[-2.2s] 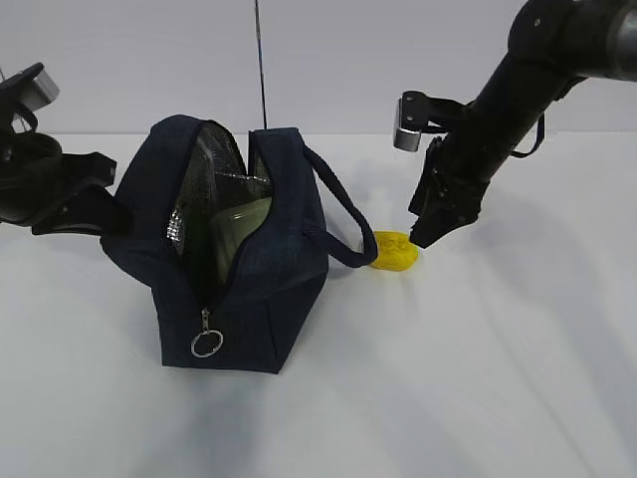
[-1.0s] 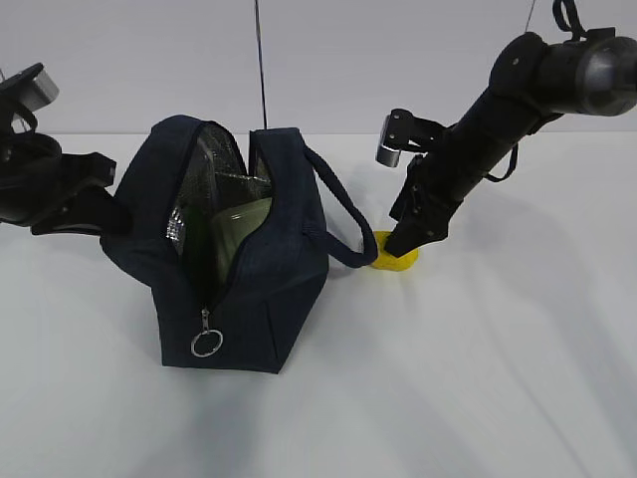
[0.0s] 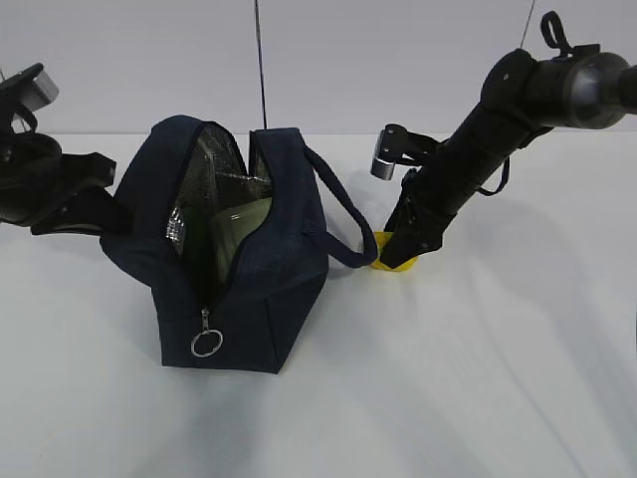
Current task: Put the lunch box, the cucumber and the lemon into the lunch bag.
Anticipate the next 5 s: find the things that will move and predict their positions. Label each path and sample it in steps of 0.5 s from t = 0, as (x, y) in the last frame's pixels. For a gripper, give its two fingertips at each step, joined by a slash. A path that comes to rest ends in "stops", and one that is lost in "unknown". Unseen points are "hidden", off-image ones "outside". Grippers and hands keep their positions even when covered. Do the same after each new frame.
yellow lemon: (392, 251) (390, 230) (359, 150) (300, 104) (262, 162) (224, 221) (218, 228) (212, 233) (211, 234) (211, 236) hidden
navy lunch bag: (223, 242) (223, 242) (223, 242) (223, 242) (224, 242) (224, 242) (224, 242) (225, 243) (225, 244) (229, 246) (254, 249)
robot's left gripper: (125, 226)/(127, 225) (125, 226)/(127, 225) (125, 227)/(128, 226) (129, 225)/(131, 224) (130, 224)/(132, 223) (130, 224)/(132, 223) (131, 226)/(133, 225) (132, 228)/(134, 227) (133, 231)/(135, 230) (140, 236)/(142, 235) (204, 230)/(206, 229)
robot's right gripper: (385, 264)/(387, 239) (389, 261)/(389, 246) (363, 138)/(380, 139) (254, 68)/(273, 89) (232, 117)/(255, 130) (221, 104)/(256, 123) (273, 97)/(310, 105) (297, 194)/(336, 204) (279, 193)/(317, 206) (289, 211)/(299, 214) (322, 200)/(323, 200)

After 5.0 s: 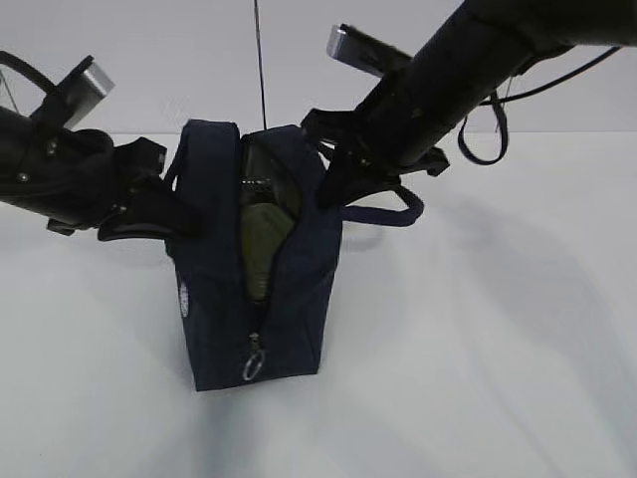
navy lunch bag: (254, 249) (325, 235) (367, 234) (363, 223) (370, 225) (370, 222) (372, 221) stops
robot's left gripper: (204, 230)/(206, 229) (298, 174)/(300, 173) (322, 189)/(324, 188) (313, 177)/(315, 177) (338, 206)/(340, 206) (345, 183)/(347, 183) (346, 184)/(348, 183) (346, 187)/(348, 187) (343, 192)/(345, 192) stops
robot's right gripper: (322, 200)/(323, 200) (380, 174)/(381, 174) (410, 159)/(410, 159) (415, 154)/(415, 154) (415, 178)/(416, 178) (415, 177)/(415, 177) (409, 173)/(423, 170) (412, 156)/(450, 149) (463, 80)/(508, 75) (588, 44)/outside (632, 180)/outside

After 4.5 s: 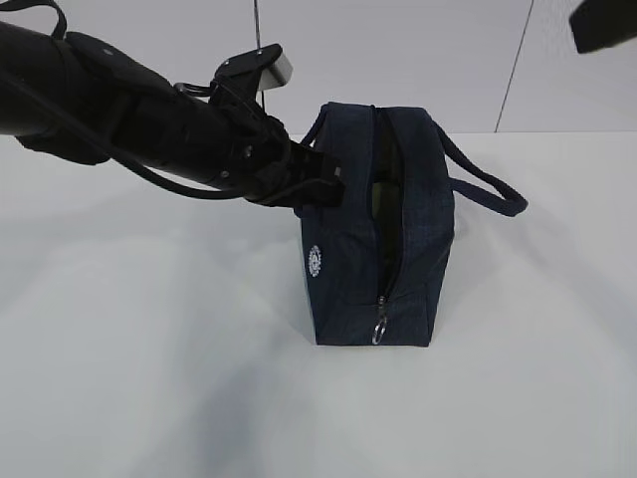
robot's right gripper: (585, 39)/(634, 36) (633, 172)/outside (558, 346)/(595, 327) (526, 366)/(556, 327) (496, 365)/(530, 338) (477, 456)/(495, 404) (476, 476)/(488, 416) (421, 430)/(435, 380) (367, 400)/(380, 357) (371, 377)/(386, 340) (373, 358)/(388, 324)

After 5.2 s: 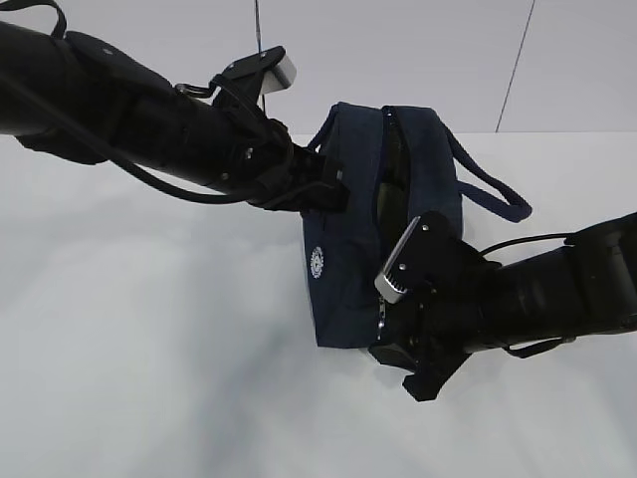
robot's right gripper: (371, 359)/(386, 325) (357, 358)/(372, 324) (349, 345)/(366, 315) (355, 334)/(363, 321) (369, 326)/(369, 326) (370, 326)/(370, 326) (382, 338)/(382, 338) (383, 323)/(383, 323) (388, 331)/(388, 331) (389, 317)/(389, 317) (389, 309)/(389, 309)

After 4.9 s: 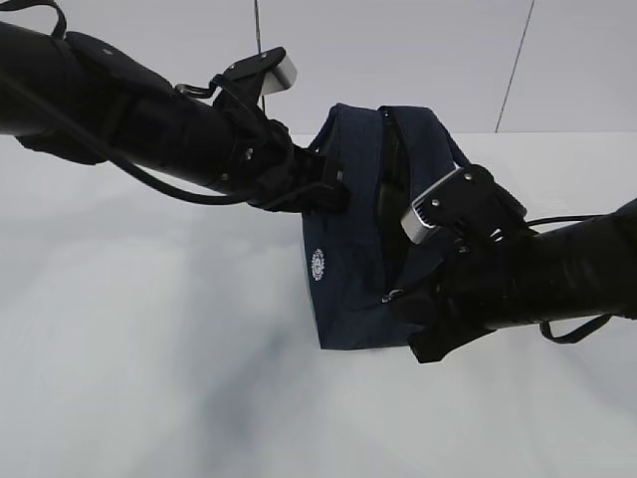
navy lunch bag: (381, 226) (381, 227) (381, 227) (381, 227) (381, 229) (380, 232) (380, 234) (379, 234) (379, 234) (375, 233) (370, 234)
robot's left gripper: (345, 202)/(348, 202) (345, 202)/(348, 202) (345, 202)/(348, 202) (345, 202)/(349, 202) (345, 203)/(350, 203) (333, 203)/(363, 203) (331, 192)/(365, 191) (307, 197)/(339, 196) (327, 259)/(359, 271) (316, 266)/(348, 284) (327, 255)/(358, 272)
robot's right gripper: (389, 313)/(389, 313) (392, 286)/(392, 286) (397, 266)/(397, 266) (401, 253)/(401, 253) (403, 234)/(403, 234) (401, 221)/(401, 221) (401, 219)/(401, 219) (402, 219)/(402, 219) (402, 218)/(402, 218) (393, 217)/(393, 217) (382, 221)/(382, 221)

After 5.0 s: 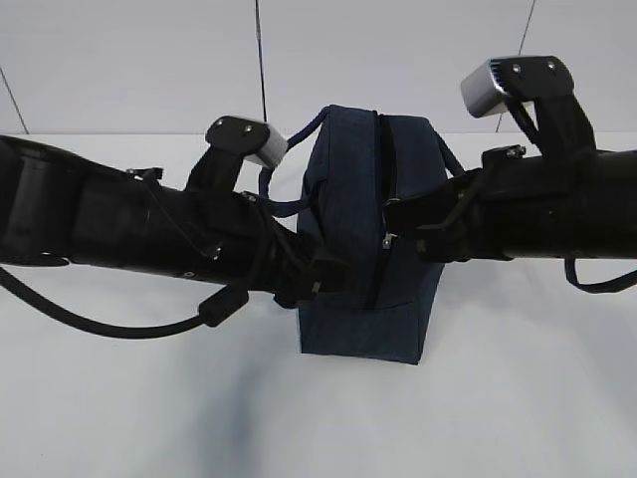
navy lunch bag: (370, 234) (369, 235) (369, 237) (370, 238) (369, 238) (367, 237) (366, 236) (366, 234) (364, 229) (366, 229) (359, 227)
robot's left gripper: (327, 257)/(358, 274) (338, 260)/(349, 266) (343, 263)/(343, 263) (342, 263)/(342, 263) (339, 262)/(339, 262) (336, 262)/(336, 262) (335, 261)/(335, 261) (335, 261)/(335, 261) (334, 261)/(334, 261) (329, 256)/(329, 256) (297, 248)/(297, 248)
robot's right gripper: (382, 221)/(382, 221) (380, 222)/(380, 222) (377, 223)/(377, 223) (382, 194)/(382, 194) (375, 167)/(375, 167) (370, 140)/(370, 140) (383, 107)/(383, 107) (374, 82)/(374, 82) (378, 71)/(378, 71) (399, 86)/(399, 86) (406, 101)/(406, 101)

